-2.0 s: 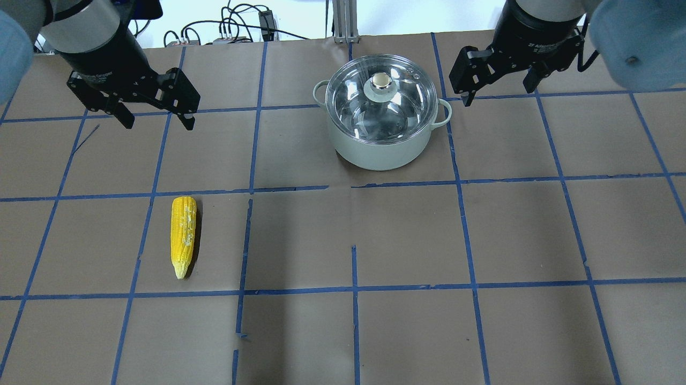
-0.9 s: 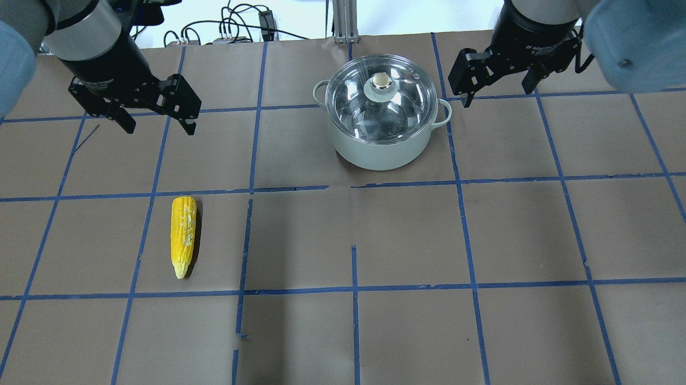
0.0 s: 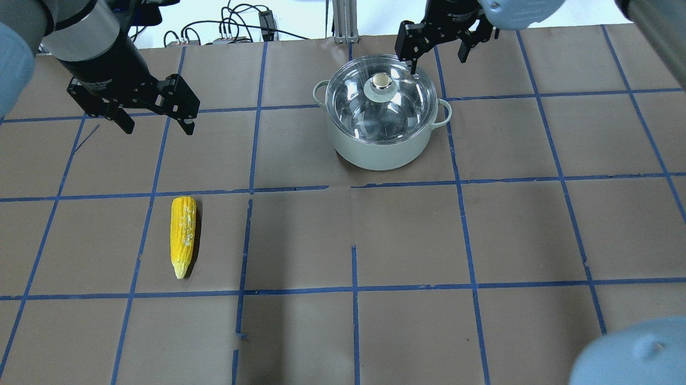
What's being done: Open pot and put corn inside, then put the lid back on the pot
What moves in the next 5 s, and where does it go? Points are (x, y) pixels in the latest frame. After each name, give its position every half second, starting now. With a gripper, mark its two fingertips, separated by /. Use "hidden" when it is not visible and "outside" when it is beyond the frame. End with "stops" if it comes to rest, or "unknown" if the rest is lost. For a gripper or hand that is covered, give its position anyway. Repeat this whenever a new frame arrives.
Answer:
glass pot lid: (382, 97) (382, 97) (382, 97) (382, 97) (382, 97) (383, 96) (386, 92) (426, 94) (469, 96) (490, 113) (495, 138)
robot's left gripper: (135, 129)/(190, 130) (134, 129)/(190, 130) (134, 129)/(190, 130) (134, 130)/(190, 130) (134, 130)/(190, 131) (134, 130)/(190, 131) (134, 130)/(190, 131) (134, 130)/(189, 131) (132, 132)/(188, 134) (167, 151)/(215, 152) (195, 186)/(238, 185)
robot's right gripper: (413, 73)/(459, 64) (370, 69)/(411, 61) (365, 78)/(403, 70) (366, 85)/(403, 77) (365, 88)/(402, 80) (373, 88)/(396, 84) (374, 82)/(396, 78) (417, 45)/(441, 39) (463, 63)/(491, 56) (475, 105)/(505, 97) (479, 128)/(509, 120)

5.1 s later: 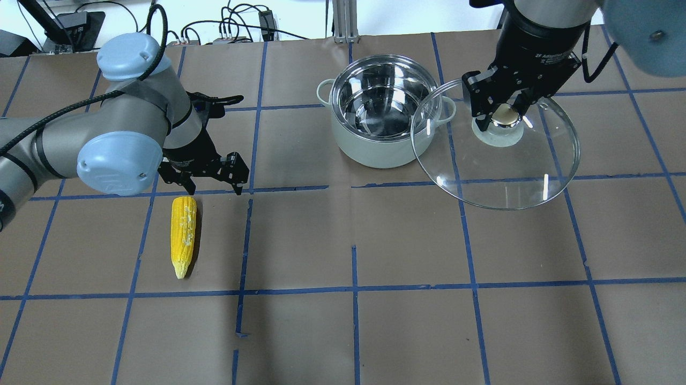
glass pot lid: (495, 142) (502, 136) (510, 132) (510, 131) (509, 130) (509, 130) (507, 129) stops
yellow corn cob: (183, 235) (183, 235) (183, 235) (183, 235) (181, 236) (193, 209) (232, 156) (299, 117) (346, 98) (370, 96) (394, 109)
robot's left gripper: (195, 189)/(237, 189) (176, 193)/(217, 192) (157, 203)/(194, 201) (161, 217)/(198, 213) (170, 219)/(194, 217) (182, 200)/(194, 198) (222, 135)/(234, 133) (297, 90)/(308, 89) (343, 75)/(354, 74) (352, 68)/(369, 67) (318, 64)/(358, 61)
robot's right gripper: (480, 128)/(510, 120) (485, 123)/(516, 116) (494, 119)/(524, 113) (495, 120)/(525, 114) (494, 118)/(524, 112) (494, 117)/(524, 111) stops

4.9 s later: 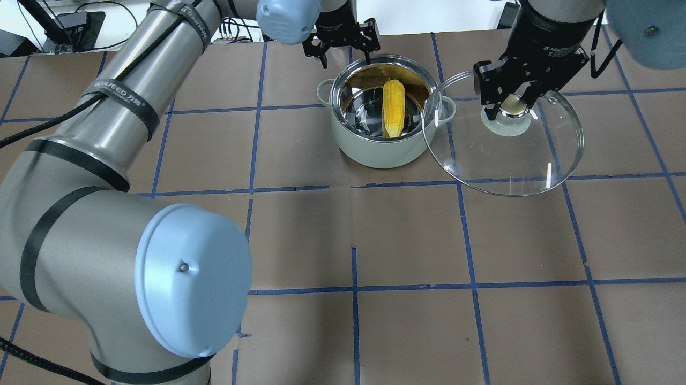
glass pot lid: (503, 130) (502, 130) (484, 126) (434, 113) (392, 99) (381, 93) stops
robot's left gripper: (325, 65)/(364, 61) (264, 69)/(304, 68) (181, 102)/(227, 104) (156, 98)/(208, 101) (147, 101)/(201, 106) stops
robot's right gripper: (489, 117)/(519, 112) (488, 117)/(518, 112) (482, 116)/(511, 111) (417, 101)/(443, 97) (370, 77)/(393, 73) (365, 79)/(386, 76) (367, 83)/(388, 80) stops

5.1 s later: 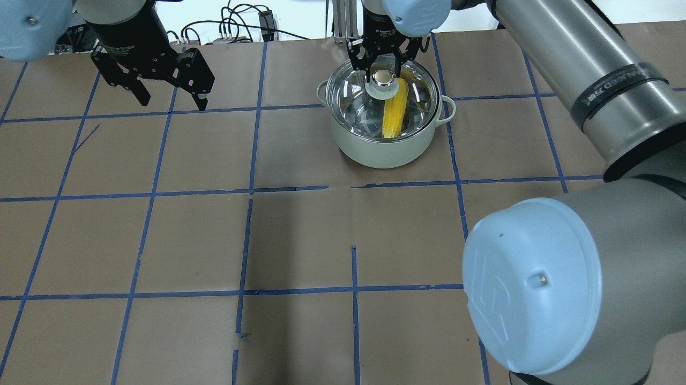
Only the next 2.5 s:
robot's right gripper: (370, 79)/(396, 76) (372, 59)/(414, 53) (398, 44)/(446, 37) (453, 70)/(508, 65) (468, 85)/(523, 81) (461, 92)/(516, 89)

